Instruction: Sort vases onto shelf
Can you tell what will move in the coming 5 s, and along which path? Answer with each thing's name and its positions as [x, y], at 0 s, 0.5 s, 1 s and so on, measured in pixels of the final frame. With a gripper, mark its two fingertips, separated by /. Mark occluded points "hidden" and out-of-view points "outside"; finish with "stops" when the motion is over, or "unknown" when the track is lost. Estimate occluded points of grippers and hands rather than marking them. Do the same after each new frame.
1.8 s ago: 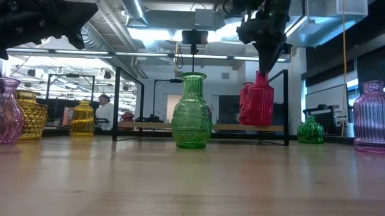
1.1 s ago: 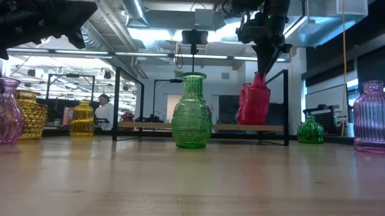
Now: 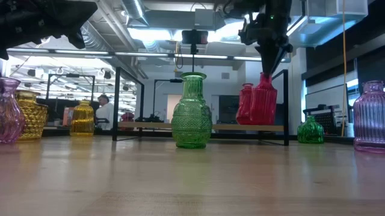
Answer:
green textured round vase: [192, 112] [192, 112] [192, 112] [192, 112] [192, 112] [192, 112] [192, 112] [192, 112] [193, 112] [197, 112] [201, 101]
robot's left gripper: [95, 5]/[95, 5] [95, 5]/[95, 5] [95, 5]/[95, 5] [98, 10]/[98, 10] [121, 31]/[121, 31] [131, 49]/[131, 49] stops
robot's right gripper: [265, 78]/[267, 78] [262, 78]/[265, 79] [256, 70]/[260, 71] [237, 36]/[238, 40] [210, 27]/[211, 33] [191, 42]/[193, 54] [199, 50]/[201, 62] [184, 61]/[188, 69] [189, 77]/[192, 81] [195, 86]/[196, 87] [200, 84]/[200, 84]

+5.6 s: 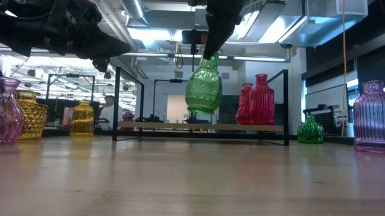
green textured round vase: [205, 85] [212, 86] [220, 87] [224, 92] [226, 99] [225, 102] stops
robot's right gripper: [207, 59]/[207, 59] [217, 58]/[217, 58] [221, 68]/[222, 67] [224, 74]/[225, 74] [224, 83]/[224, 82] [224, 88]/[224, 87] [221, 87]/[221, 87] [222, 89]/[222, 89] [221, 89]/[223, 88] [221, 64]/[223, 64] [255, 46]/[258, 47]

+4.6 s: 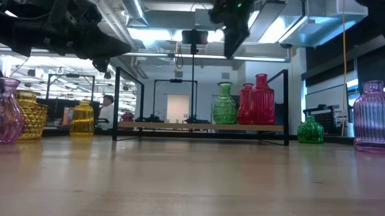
green tapered glass vase: hidden hidden hidden hidden hidden hidden hidden hidden hidden [297, 62] [247, 51]
robot's right gripper: [226, 57]/[229, 58] [263, 43]/[266, 45] [313, 3]/[313, 13] outside outside outside outside outside outside [321, 19]/[321, 19] [252, 16]/[252, 16]

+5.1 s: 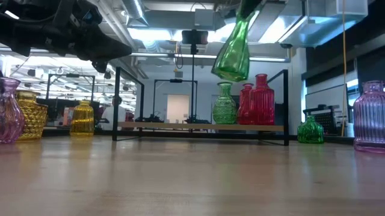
green tapered glass vase: [234, 49] [222, 62] [222, 77] [223, 92] [224, 99] [224, 101] stops
robot's right gripper: [244, 19]/[244, 19] [228, 40]/[228, 40] [227, 54]/[227, 54] [225, 74]/[225, 74] [224, 78]/[224, 78] [226, 83]/[226, 83] [224, 83]/[224, 82] [225, 82]/[224, 80] [226, 82]/[226, 80] [226, 78]/[226, 76] [236, 46]/[236, 46]

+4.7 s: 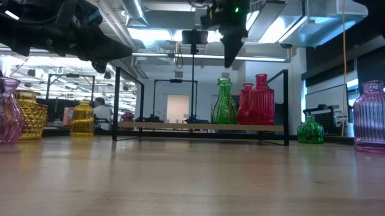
short green ribbed vase: [310, 130] [310, 130] [310, 130] [310, 130] [310, 130] [310, 130] [311, 130] [312, 130] [315, 122] [309, 94] [301, 67]
robot's right gripper: [227, 68]/[227, 67] [244, 34]/[245, 35] [273, 37]/[277, 37] [304, 59]/[310, 58] [307, 89]/[315, 89] [304, 106]/[314, 106] [303, 118]/[312, 117] [306, 119]/[310, 119] [311, 114]/[315, 113] [307, 87]/[310, 88] [303, 53]/[306, 54]

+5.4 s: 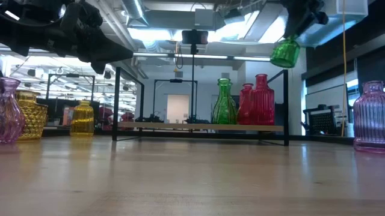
short green ribbed vase: [286, 52] [254, 53] [239, 62] [233, 85] [231, 102] [231, 108] stops
robot's left gripper: [133, 54]/[133, 54] [133, 54]/[133, 54] [133, 54]/[133, 54] [133, 54]/[133, 54] [133, 54]/[133, 54] [133, 54]/[133, 54] [133, 54]/[133, 54] [133, 54]/[133, 54] [134, 56]/[134, 56] [131, 44]/[133, 40] [103, 45]/[107, 44]
robot's right gripper: [286, 38]/[289, 40] [256, 37]/[258, 40] [240, 44]/[241, 46] [232, 71]/[234, 71] [229, 89]/[231, 88] [230, 94]/[232, 93] [227, 93]/[229, 92] [228, 95]/[231, 94] [214, 55]/[217, 55] [223, 54]/[224, 54] [229, 24]/[230, 28]

